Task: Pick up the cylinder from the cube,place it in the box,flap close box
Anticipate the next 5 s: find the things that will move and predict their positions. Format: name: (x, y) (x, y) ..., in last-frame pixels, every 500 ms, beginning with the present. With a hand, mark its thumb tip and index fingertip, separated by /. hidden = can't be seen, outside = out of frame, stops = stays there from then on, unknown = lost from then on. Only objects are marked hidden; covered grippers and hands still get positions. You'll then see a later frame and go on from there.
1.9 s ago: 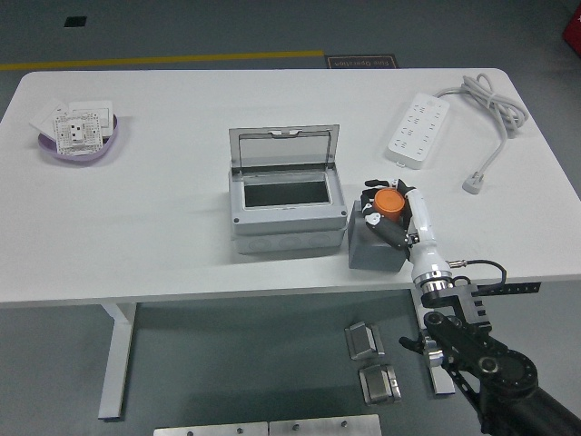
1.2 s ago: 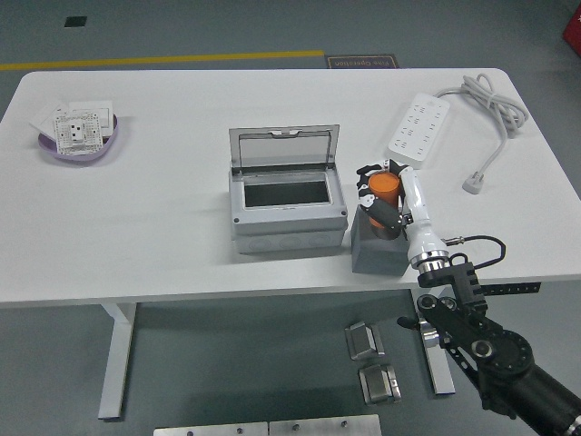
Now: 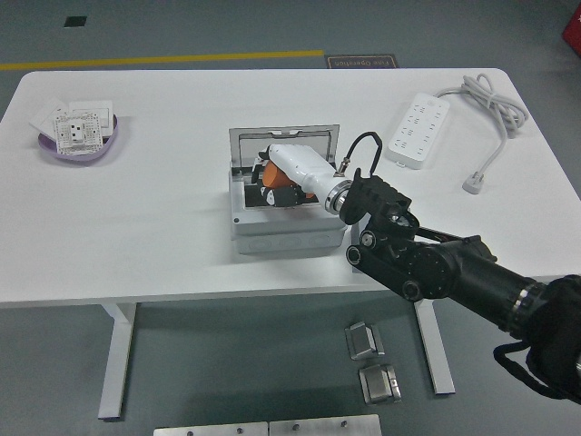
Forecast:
orange cylinder: (288, 180) (278, 187) hidden hidden hidden hidden hidden hidden hidden hidden hidden
gray box with transparent flap: (287, 193) (287, 193) (287, 193) (287, 193) (287, 194) (287, 197) (288, 207) (289, 216) stops
white and black robot hand: (262, 189)/(253, 179) (253, 201)/(232, 172) (235, 200)/(237, 147) (236, 159)/(245, 104) (250, 120)/(259, 72) (254, 150)/(262, 106) (256, 179)/(259, 134) (260, 194)/(262, 149) (264, 197)/(264, 152) (271, 205)/(271, 159) (277, 215)/(281, 173)

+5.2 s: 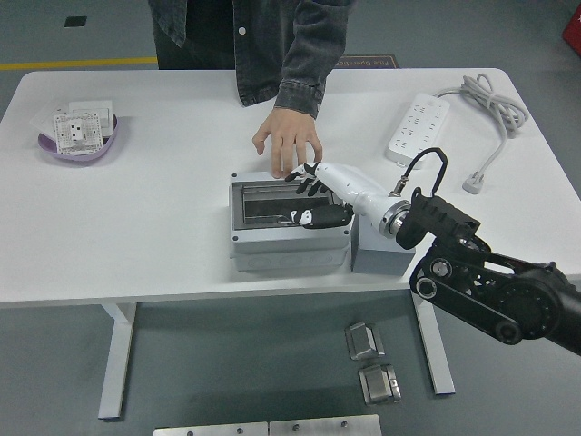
white and black robot hand: (279, 219)/(285, 179) (326, 179)/(327, 161) (428, 120)/(439, 98) (474, 161)/(512, 134) (440, 177)/(495, 131) (429, 193)/(463, 126) (404, 196)/(431, 127) (376, 201)/(393, 135) (379, 201)/(383, 139) (389, 215)/(394, 155) (380, 218)/(389, 159)
human hand: (260, 153)/(276, 176) (260, 152)/(276, 175) (20, 20)/(25, 35) outside outside outside outside outside outside outside outside

